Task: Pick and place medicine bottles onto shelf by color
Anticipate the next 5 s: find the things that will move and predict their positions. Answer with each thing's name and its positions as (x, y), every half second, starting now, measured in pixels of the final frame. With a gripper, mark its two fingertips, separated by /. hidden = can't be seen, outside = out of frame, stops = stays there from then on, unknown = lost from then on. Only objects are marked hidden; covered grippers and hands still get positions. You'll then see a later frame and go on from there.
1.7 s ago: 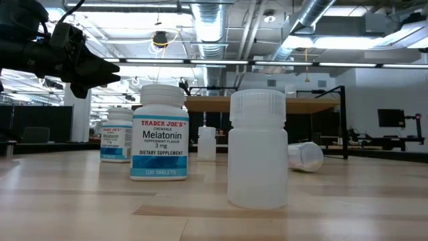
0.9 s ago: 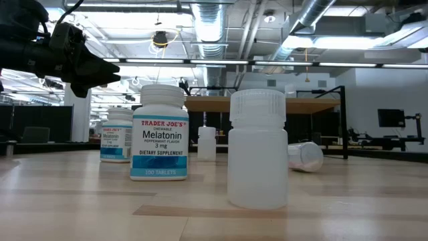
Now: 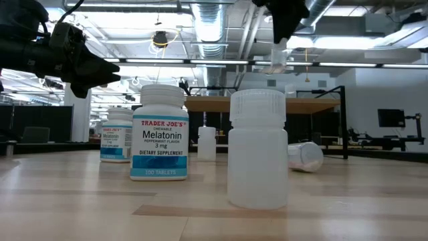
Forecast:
small translucent bottle: (279, 56) (291, 65) (301, 66) (305, 77) (297, 87) stops
robot's right gripper: (279, 46)/(283, 47) (289, 65)/(293, 66) (309, 58)/(313, 60) (298, 75)/(303, 77) (294, 81)/(298, 83) (291, 81)/(295, 83) (290, 80)/(297, 83) (290, 80)/(297, 83) (291, 59)/(298, 63) (306, 41)/(308, 48) (284, 54)/(290, 61)

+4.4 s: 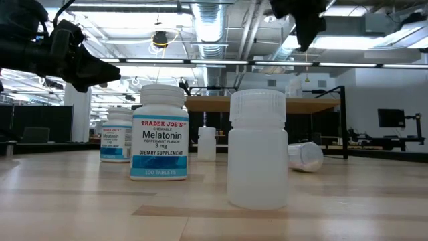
small translucent bottle: (302, 157) (302, 157) (302, 157) (302, 157) (309, 157) (311, 151) (306, 138) (302, 126) (299, 90) (297, 66) (296, 78)
robot's right gripper: (301, 45)/(305, 52) (282, 39)/(287, 48) (274, 92)/(285, 99) (266, 124)/(284, 134) (268, 148)/(288, 154) (296, 165)/(316, 165) (306, 165)/(322, 165) (280, 121)/(288, 121) (284, 31)/(294, 33) (285, 61)/(296, 60) (284, 81)/(295, 81)

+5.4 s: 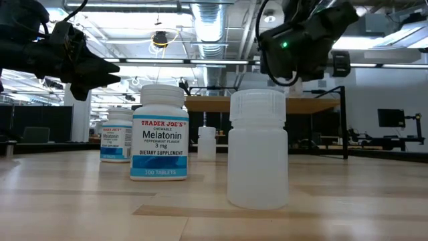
robot's right gripper: (285, 77)/(296, 78) (286, 75)/(297, 75) (284, 76)/(295, 75) (284, 77)/(295, 76) (280, 78)/(294, 77) (280, 79)/(295, 77) (279, 80)/(296, 77) (276, 66)/(293, 63) (273, 53)/(286, 45) (264, 55)/(268, 56) (265, 65)/(268, 65)

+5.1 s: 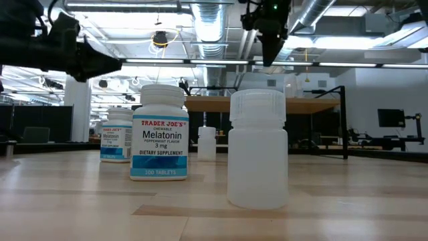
robot's left gripper: (121, 68)/(122, 65) (121, 56)/(122, 54) (121, 57)/(122, 54) (121, 57)/(122, 54) (121, 59)/(122, 56) (121, 59)/(122, 56) (121, 59)/(122, 56) (121, 59)/(122, 56) (121, 60)/(122, 56) (121, 60)/(122, 56) (121, 66)/(122, 62)
robot's right gripper: (266, 67)/(269, 67) (273, 86)/(274, 85) (280, 85)/(279, 85) (285, 86)/(285, 85) (285, 86)/(285, 85) (285, 86)/(286, 85) (285, 83)/(285, 83) (283, 73)/(283, 73) (274, 77)/(275, 77) (269, 76)/(269, 76) (275, 62)/(275, 62)

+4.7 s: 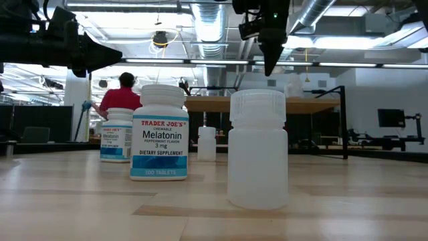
small translucent bottle: (293, 86) (293, 86) (293, 86) (300, 86) stops
robot's left gripper: (121, 60)/(122, 57) (121, 66)/(122, 62) (121, 67)/(122, 63) (121, 67)/(122, 63) (121, 67)/(122, 63) (121, 66)/(122, 62) (126, 57)/(126, 50) (145, 72)/(138, 70) (151, 69)/(142, 62) (151, 63)/(140, 55) (139, 86)/(118, 81)
robot's right gripper: (268, 76)/(268, 76) (268, 52)/(269, 52) (266, 81)/(267, 80) (283, 88)/(283, 86) (276, 85)/(277, 83) (288, 67)/(285, 69) (320, 42)/(320, 44) (333, 24)/(328, 31) (331, 30)/(327, 36) (330, 27)/(326, 34) (330, 27)/(325, 33)

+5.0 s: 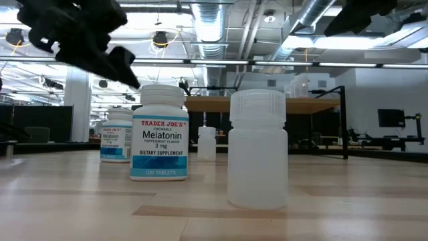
blue-labelled white melatonin bottle: (118, 135) (118, 135) (117, 135) (118, 134) (119, 132) (130, 120) (181, 66) (205, 71) (207, 82) (207, 87) (208, 88)
robot's left gripper: (139, 86)/(118, 81) (134, 127)/(112, 128) (137, 145)/(112, 147) (136, 146)/(113, 150) (136, 146)/(112, 151) (142, 130)/(134, 131) (207, 33)/(208, 33) (211, 79)/(212, 77) (213, 96)/(213, 95) (217, 96)/(217, 95) (223, 65)/(223, 63)
robot's right gripper: (330, 27)/(325, 33) (330, 28)/(326, 34) (330, 28)/(326, 35) (330, 28)/(326, 35) (330, 28)/(326, 35) (332, 30)/(327, 36) (333, 33)/(329, 39) stops

